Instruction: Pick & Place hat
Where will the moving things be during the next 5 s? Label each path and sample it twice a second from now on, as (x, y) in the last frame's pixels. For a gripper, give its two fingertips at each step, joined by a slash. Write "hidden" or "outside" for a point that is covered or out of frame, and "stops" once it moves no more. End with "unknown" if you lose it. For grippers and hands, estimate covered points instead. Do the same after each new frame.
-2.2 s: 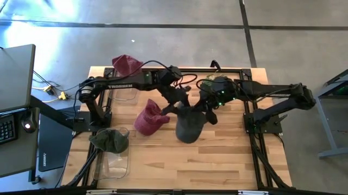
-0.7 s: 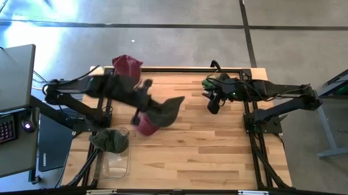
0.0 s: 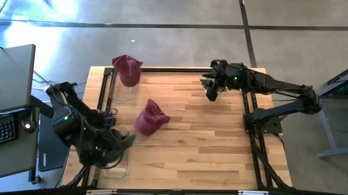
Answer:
robot's left gripper: (124, 144)/(124, 144) (116, 149)/(116, 149) (118, 147)/(118, 147) (104, 144)/(108, 150) (111, 158)/(111, 160) (119, 138)/(119, 138) (127, 127)/(127, 127) (157, 113)/(157, 113) (166, 125)/(166, 125) (166, 119)/(166, 119) (145, 106)/(145, 106)
robot's right gripper: (200, 80)/(202, 76) (200, 72)/(202, 69) (200, 71)/(202, 67) (200, 72)/(202, 68) (198, 75)/(200, 71) (198, 76)/(199, 72) (197, 85)/(197, 81) (199, 111)/(200, 107) (212, 111)/(214, 107) (189, 121)/(191, 118) (167, 117)/(171, 116)

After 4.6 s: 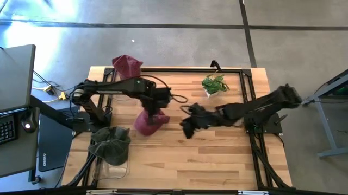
maroon cap: (151, 119) (149, 119) (149, 120) (157, 120) (165, 120) (169, 123) (160, 133) (156, 135) stops
robot's left gripper: (156, 113)/(156, 113) (144, 105)/(144, 105) (143, 101)/(143, 101) (146, 102)/(146, 102) (157, 101)/(157, 101) (158, 98)/(158, 98) (151, 97)/(151, 97) (151, 116)/(151, 116) (162, 123)/(162, 123) (160, 113)/(164, 118) (156, 121)/(159, 124)
robot's right gripper: (180, 123)/(182, 120) (166, 116)/(171, 116) (160, 120)/(162, 119) (170, 120)/(170, 119) (172, 113)/(172, 113) (176, 99)/(176, 99) (171, 127)/(171, 126) (179, 129)/(179, 122) (203, 114)/(204, 107) (206, 108)/(207, 102) (206, 109)/(207, 103)

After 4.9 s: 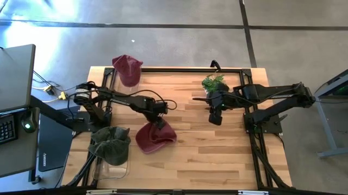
maroon cap: (156, 136) (163, 126) (169, 119) (168, 117) (169, 117) (174, 115) (177, 116) (181, 117) stops
robot's left gripper: (155, 119)/(159, 122) (168, 120)/(168, 120) (175, 107)/(175, 107) (175, 107)/(175, 107) (175, 108)/(175, 108) (174, 107)/(174, 107) (165, 96)/(168, 102) (166, 101)/(168, 106) (197, 124)/(198, 129) (199, 117)/(201, 126) (196, 118)/(199, 125)
robot's right gripper: (206, 109)/(207, 103) (204, 110)/(206, 105) (188, 120)/(190, 116) (180, 120)/(181, 115) (178, 115)/(181, 111) (186, 104)/(187, 104) (186, 111)/(187, 111) (195, 122)/(201, 118) (223, 105)/(230, 101) stops

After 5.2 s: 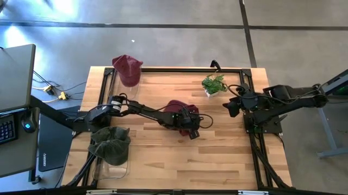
maroon cap: (181, 116) (179, 116) (175, 115) (178, 119) (181, 123) (184, 125) (192, 133) (200, 140) (212, 147) stops
robot's left gripper: (196, 117)/(198, 123) (194, 123)/(196, 128) (185, 126)/(185, 126) (183, 119)/(183, 119) (189, 124)/(189, 124) (189, 124)/(189, 124) (194, 121)/(189, 129) (201, 119)/(196, 132) (211, 127)/(205, 139) (216, 135)/(210, 146) (215, 140)/(210, 147)
robot's right gripper: (223, 105)/(229, 100) (222, 104)/(228, 100) (219, 104)/(225, 99) (218, 113)/(220, 105) (201, 126)/(200, 116) (193, 130)/(193, 127) (195, 132)/(195, 132) (202, 134)/(202, 134) (212, 141)/(212, 141) (216, 145)/(216, 145) (216, 145)/(216, 145)

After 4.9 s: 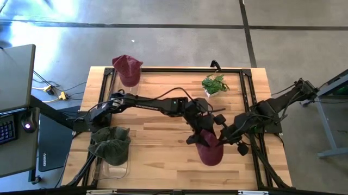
maroon cap: (210, 147) (207, 147) (196, 133) (164, 98) (139, 78) (128, 70) (127, 71) (122, 79) (125, 79) stops
robot's left gripper: (216, 138)/(210, 147) (207, 144)/(207, 145) (190, 133)/(190, 133) (165, 97)/(165, 97) (140, 65)/(140, 65) (133, 59)/(133, 59) (128, 56)/(129, 56) (121, 72)/(121, 72) (130, 73)/(130, 73) (128, 73)/(128, 75) (128, 70)/(128, 73)
robot's right gripper: (216, 145)/(216, 145) (217, 145)/(216, 144) (220, 130)/(220, 129) (219, 116)/(219, 115) (218, 114)/(218, 113) (218, 114)/(218, 113) (218, 112)/(218, 111) (218, 109)/(218, 109) (218, 105)/(218, 105) (214, 105)/(214, 105) (208, 112)/(208, 112)

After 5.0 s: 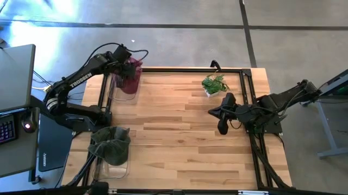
robot's left gripper: (128, 70)/(128, 73) (124, 64)/(126, 66) (116, 61)/(121, 65) (119, 73)/(122, 76) (128, 70)/(128, 70) (123, 71)/(123, 71) (120, 68)/(121, 69) (127, 70)/(127, 70) (137, 73)/(137, 74) (141, 76)/(141, 76) (137, 74)/(137, 75)
robot's right gripper: (208, 112)/(208, 112) (207, 113)/(207, 113) (207, 114)/(207, 114) (207, 111)/(207, 111) (206, 111)/(206, 111) (206, 111)/(206, 111) (206, 100)/(206, 100) (236, 85)/(236, 85) (228, 98)/(228, 98) (220, 104)/(220, 104) (219, 106)/(219, 106)

